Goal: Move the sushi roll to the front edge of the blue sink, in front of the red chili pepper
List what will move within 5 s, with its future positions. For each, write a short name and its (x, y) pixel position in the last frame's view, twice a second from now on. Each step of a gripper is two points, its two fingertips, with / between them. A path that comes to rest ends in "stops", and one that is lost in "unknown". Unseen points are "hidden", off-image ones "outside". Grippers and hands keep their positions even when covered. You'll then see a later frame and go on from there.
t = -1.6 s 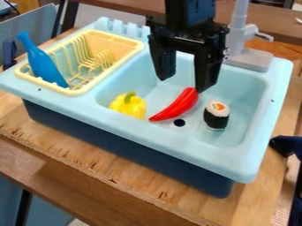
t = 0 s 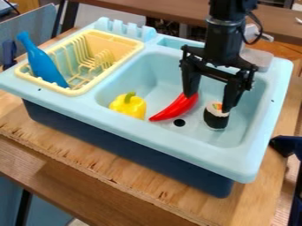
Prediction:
sushi roll: (217, 116) (217, 116) (217, 116) (217, 116) (212, 114) (213, 109) (202, 122) (192, 124) (196, 130) (199, 137) (200, 139)
black robot gripper: (190, 97)/(226, 111) (192, 101)/(227, 113) (194, 105)/(228, 116) (194, 111)/(228, 122) (196, 120)/(222, 130) (199, 117)/(223, 127) (188, 130)/(211, 140) (179, 132)/(201, 141) (182, 135)/(205, 145) (179, 131)/(209, 142) (169, 117)/(206, 129)

